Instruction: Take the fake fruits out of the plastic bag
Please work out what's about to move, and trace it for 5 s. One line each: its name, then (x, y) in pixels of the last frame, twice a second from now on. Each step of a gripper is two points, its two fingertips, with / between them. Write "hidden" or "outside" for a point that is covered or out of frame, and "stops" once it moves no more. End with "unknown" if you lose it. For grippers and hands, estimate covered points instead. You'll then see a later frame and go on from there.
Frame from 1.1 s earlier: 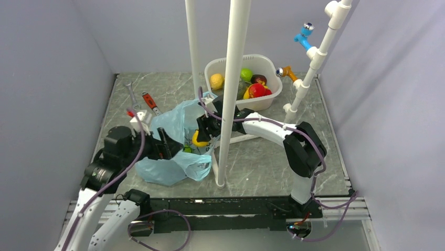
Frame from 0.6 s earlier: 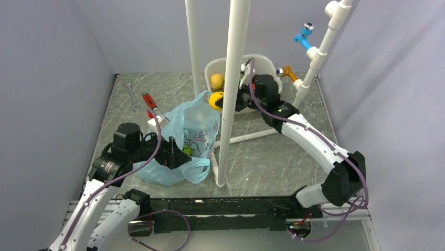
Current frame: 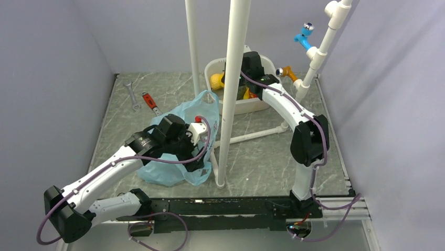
light blue plastic bag: (179, 144) (180, 144) (181, 144) (180, 145) (178, 146) (178, 146) (178, 146) (177, 146) (174, 147) (161, 142) (152, 129)
yellow fake fruit: (225, 80) (226, 81) (226, 82) (224, 89) (221, 97) (220, 97) (220, 97) (220, 97) hidden (220, 97) (220, 97)
green striped fake watermelon: hidden hidden (187, 150) (186, 151) (186, 151) (184, 152) (184, 151) (182, 149) (195, 116) (215, 87) (227, 72)
robot's left gripper: (193, 149)/(203, 166) (191, 158)/(201, 173) (188, 161)/(190, 163) (188, 164)/(188, 164) (187, 165)/(187, 165) (185, 167)/(185, 167) (184, 166)/(184, 166) (182, 164)/(182, 164) (168, 148)/(168, 148) (156, 101)/(156, 101) (135, 89)/(135, 89)
robot's right gripper: (224, 80)/(235, 78) (224, 70)/(235, 69) (226, 79)/(242, 76) (224, 94)/(239, 90) (193, 138)/(201, 128) (181, 155)/(187, 141) (178, 162)/(183, 147) (179, 154)/(184, 144) (191, 118)/(198, 111) (216, 88)/(227, 84) (224, 65)/(236, 64)

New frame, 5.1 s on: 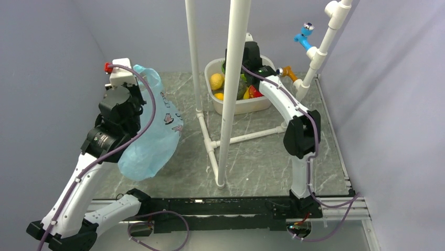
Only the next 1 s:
green striped fake watermelon: (229, 69) (238, 89) (240, 93)
robot's left gripper: (130, 83)/(130, 83) (142, 84)/(153, 84) (140, 102)/(164, 101)
robot's right gripper: (226, 66)/(239, 64) (230, 76)/(249, 73) (230, 79)/(250, 75)

